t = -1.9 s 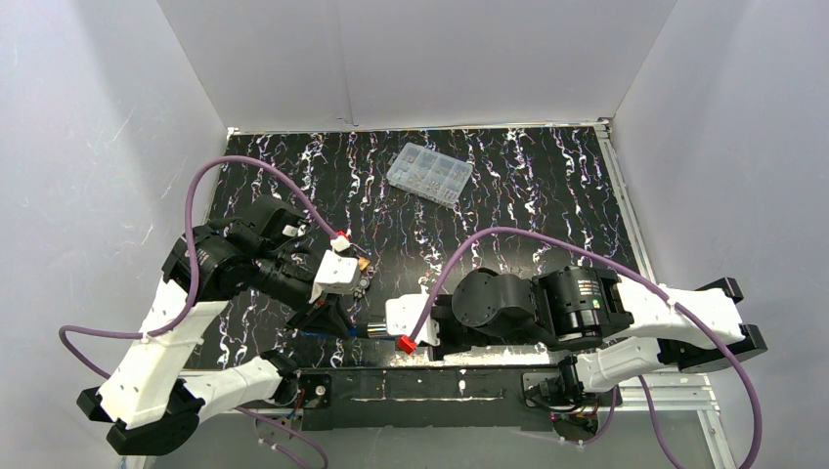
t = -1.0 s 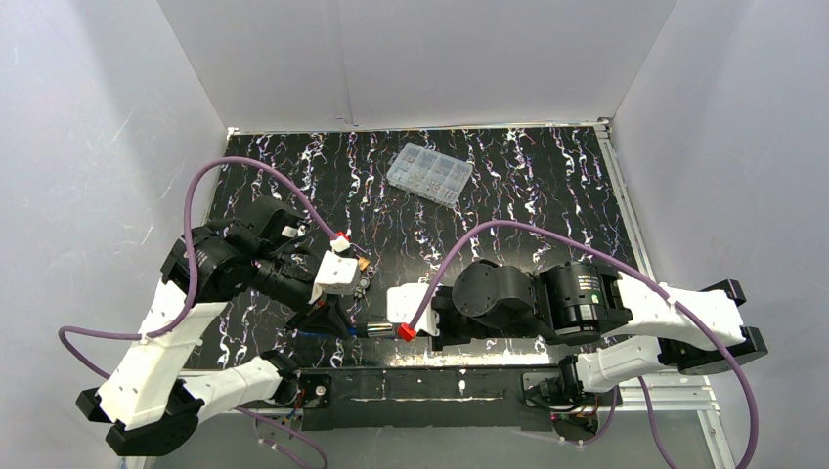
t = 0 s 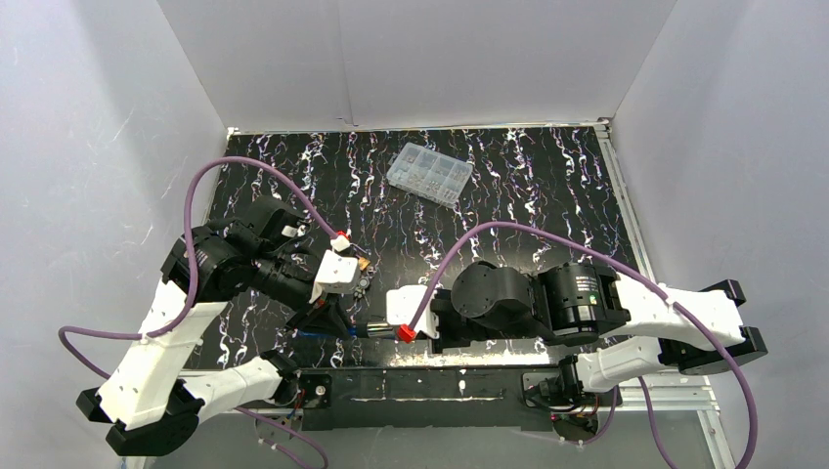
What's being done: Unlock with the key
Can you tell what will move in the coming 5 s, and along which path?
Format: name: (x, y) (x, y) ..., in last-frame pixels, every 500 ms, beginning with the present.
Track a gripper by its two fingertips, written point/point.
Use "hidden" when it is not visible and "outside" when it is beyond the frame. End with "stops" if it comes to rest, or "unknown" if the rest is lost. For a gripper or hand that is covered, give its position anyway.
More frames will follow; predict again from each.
right gripper: (411, 334)/(411, 329) (410, 334)/(410, 329) (405, 333)/(405, 327) (396, 332)/(396, 327) (399, 329)/(399, 324) stops

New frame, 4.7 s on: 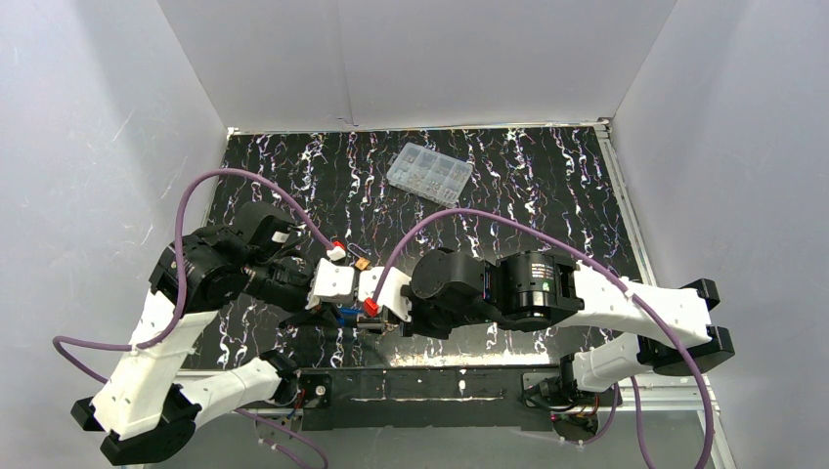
blue cable lock: (343, 315) (343, 315) (343, 315) (343, 315) (344, 310) (345, 304) (345, 304) (345, 307) (345, 310) (363, 304) (392, 269)
small silver keys: (392, 324) (392, 324) (392, 324) (392, 324) (392, 324) (393, 323) (395, 322) (397, 321) (409, 311) (451, 284) (467, 276)
left gripper: (339, 328)/(345, 315) (339, 328)/(345, 315) (339, 328)/(345, 315) (339, 328)/(345, 315) (345, 326)/(350, 314) (351, 325)/(356, 312) (352, 325)/(358, 312) (352, 326)/(357, 313) (353, 327)/(358, 314) (377, 320)/(385, 310) (403, 286)/(413, 277)
right gripper: (395, 324)/(395, 319) (395, 324)/(395, 319) (395, 324)/(395, 319) (395, 324)/(395, 319) (396, 324)/(396, 319) (398, 323)/(398, 318) (402, 320)/(402, 315) (405, 322)/(405, 316) (416, 314)/(416, 309) (456, 291)/(455, 286) (471, 279)/(469, 274)

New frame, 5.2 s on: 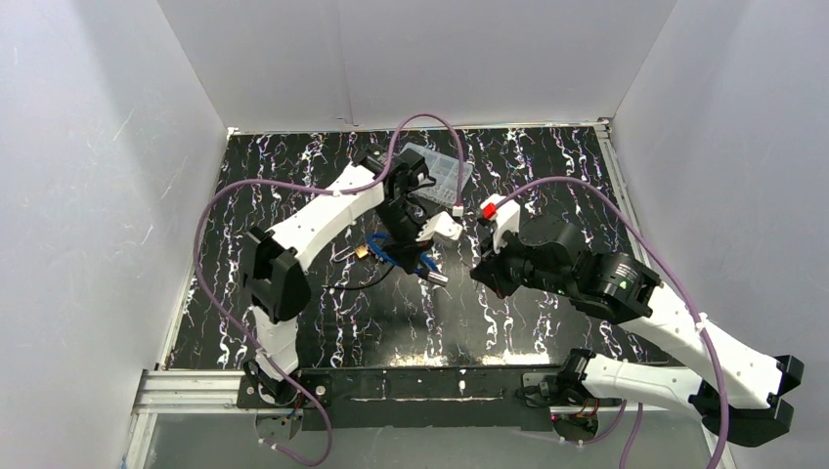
blue cable lock: (402, 257) (393, 311) (399, 338) (409, 333) (412, 317) (403, 338) (402, 341) (409, 333) (443, 315) (478, 395) (497, 465)
small silver keys: (469, 276) (447, 289) (453, 290) (476, 279) (491, 273) (497, 272) (501, 271) (499, 260) (471, 246) (470, 245) (489, 251)
left gripper: (411, 273)/(421, 264) (396, 323)/(407, 314) (402, 340)/(413, 332) (417, 322)/(427, 315) (428, 290)/(437, 281) (429, 311)/(438, 302) (421, 329)/(438, 325) (415, 322)/(432, 319) (361, 257)/(369, 250) (376, 266)/(386, 256) (417, 318)/(434, 318)
right gripper: (473, 277)/(470, 272) (450, 290)/(448, 285) (458, 291)/(454, 286) (480, 278)/(477, 273) (493, 271)/(491, 265) (498, 270)/(496, 264) (503, 268)/(500, 263) (501, 259)/(499, 254) (472, 246)/(471, 241) (472, 245)/(470, 240) (491, 253)/(489, 247)

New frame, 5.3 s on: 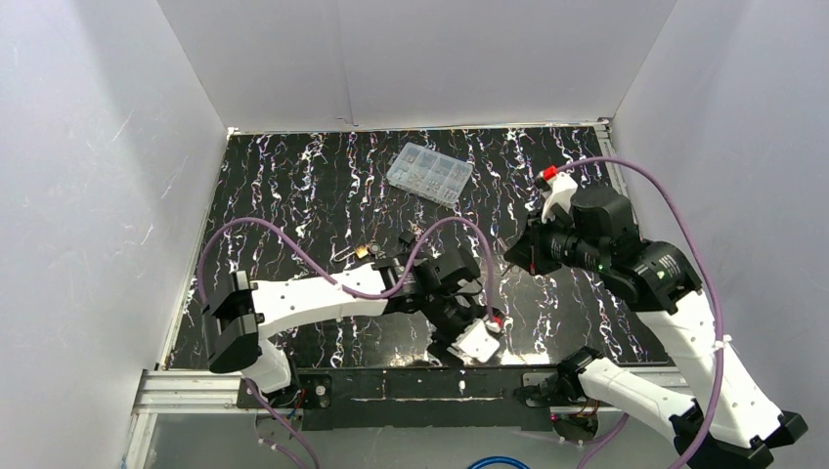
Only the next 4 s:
small silver keys: (504, 254) (502, 275) (479, 276) (466, 275) stops
left gripper: (433, 351)/(456, 365) (413, 327)/(447, 323) (361, 262)/(386, 257) (310, 237)/(328, 240) (292, 256)/(312, 257) (292, 267)/(313, 268) (294, 260)/(315, 260) stops
right gripper: (506, 259)/(504, 254) (505, 274)/(501, 269) (481, 273)/(477, 269) (464, 262)/(450, 262) (512, 256)/(491, 255) (573, 257)/(551, 250) (562, 254)/(540, 247) stops

